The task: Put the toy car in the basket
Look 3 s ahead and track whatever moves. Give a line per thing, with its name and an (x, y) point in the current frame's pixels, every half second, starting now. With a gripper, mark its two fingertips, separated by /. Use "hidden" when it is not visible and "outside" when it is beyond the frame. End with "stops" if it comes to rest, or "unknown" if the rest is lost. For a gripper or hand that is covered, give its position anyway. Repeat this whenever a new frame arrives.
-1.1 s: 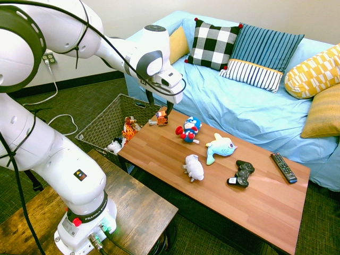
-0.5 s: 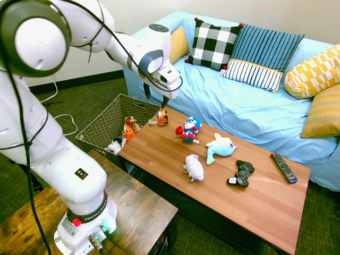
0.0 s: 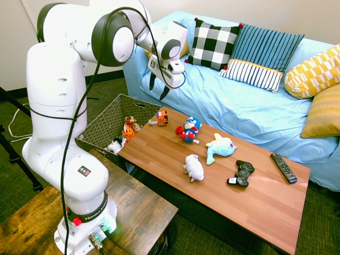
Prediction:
orange toy car: (161, 118) (161, 118) (161, 118) (162, 118) (162, 115) (152, 109) (135, 101)
gripper: (161, 99)/(152, 89) (161, 108)/(153, 99) (163, 118)/(157, 109) (166, 118)/(159, 109) (165, 117)/(161, 112) (152, 94)/(147, 89) (129, 97)/(123, 94)

